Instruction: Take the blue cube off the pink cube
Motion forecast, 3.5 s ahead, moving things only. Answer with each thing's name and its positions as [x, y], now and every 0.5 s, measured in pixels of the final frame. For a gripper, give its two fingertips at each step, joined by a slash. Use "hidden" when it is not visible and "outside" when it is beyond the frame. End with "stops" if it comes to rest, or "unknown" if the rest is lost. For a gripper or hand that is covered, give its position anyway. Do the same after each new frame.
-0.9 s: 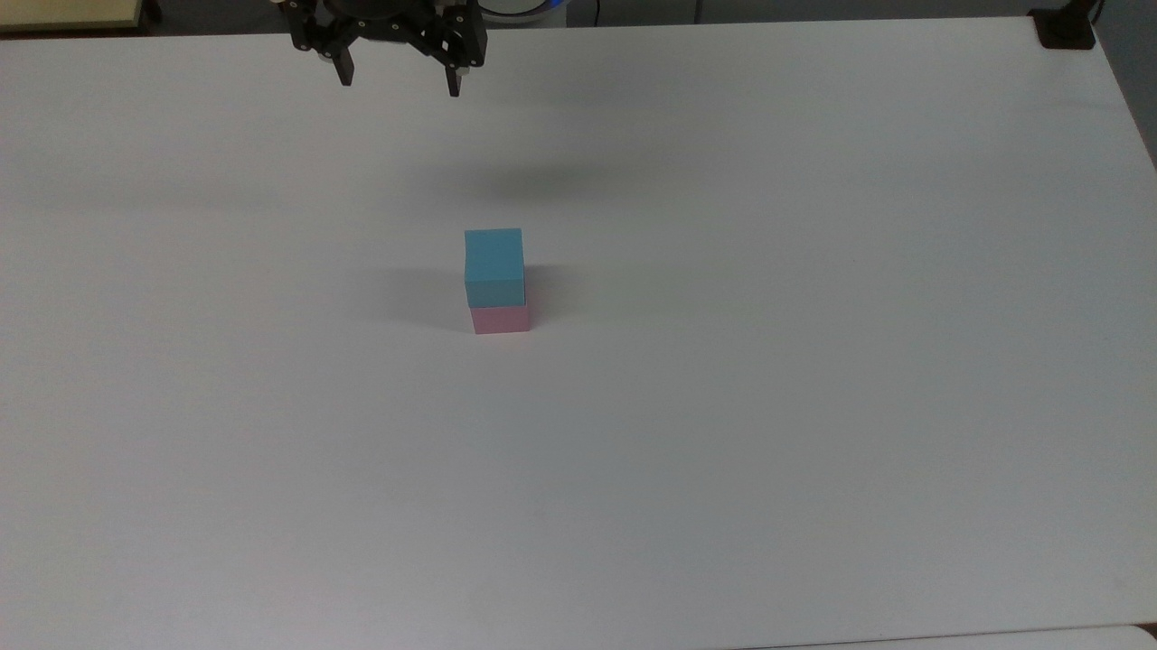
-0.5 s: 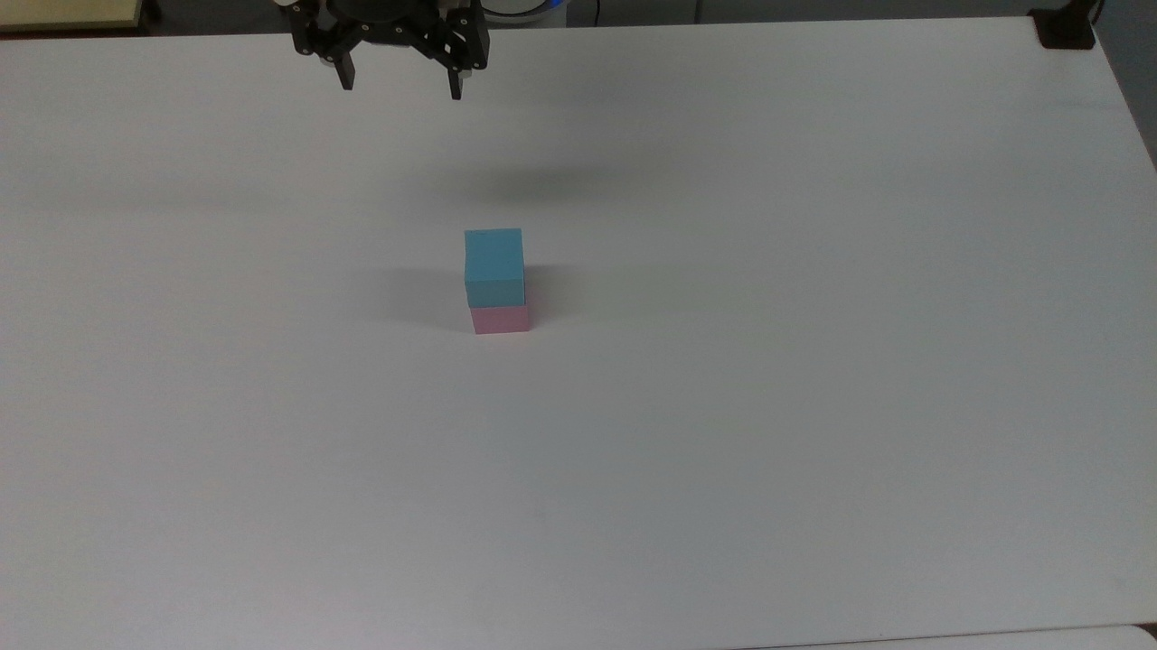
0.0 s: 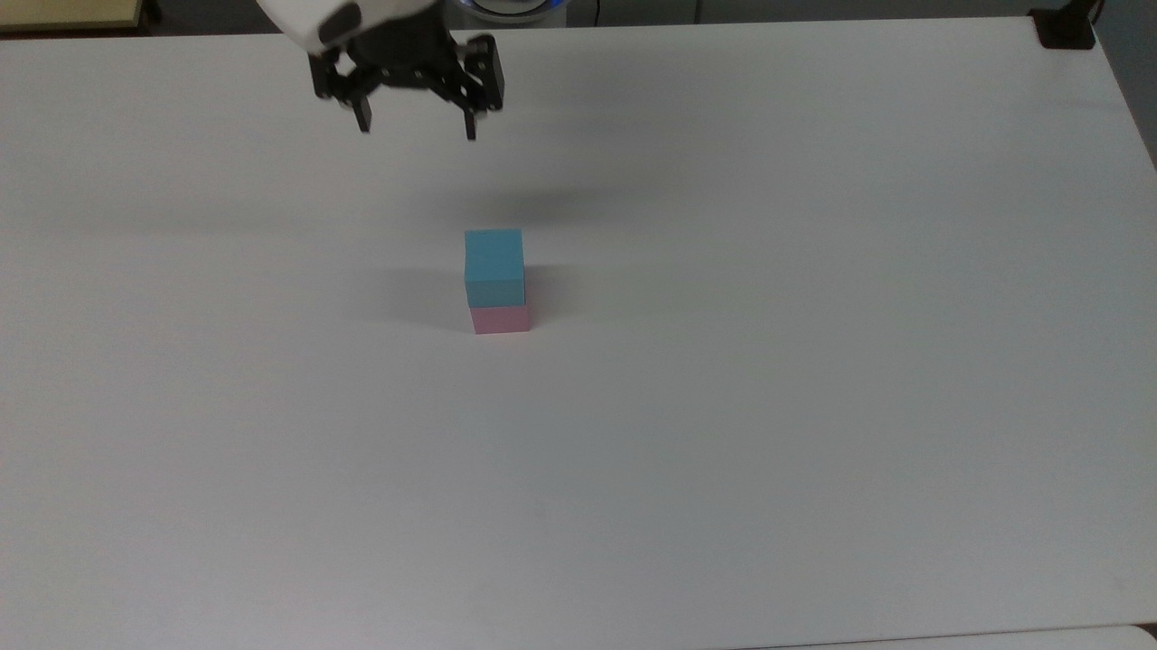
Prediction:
blue cube: [495, 267] [496, 267] [502, 269] [553, 207] [639, 157] [696, 143] stops
gripper: [376, 130]/[470, 138] [432, 218]/[518, 221] [461, 258]/[539, 257] [489, 215]/[540, 213] [640, 136]/[685, 131] [680, 141]/[721, 135] [668, 137]/[736, 131] [503, 91]/[591, 93]

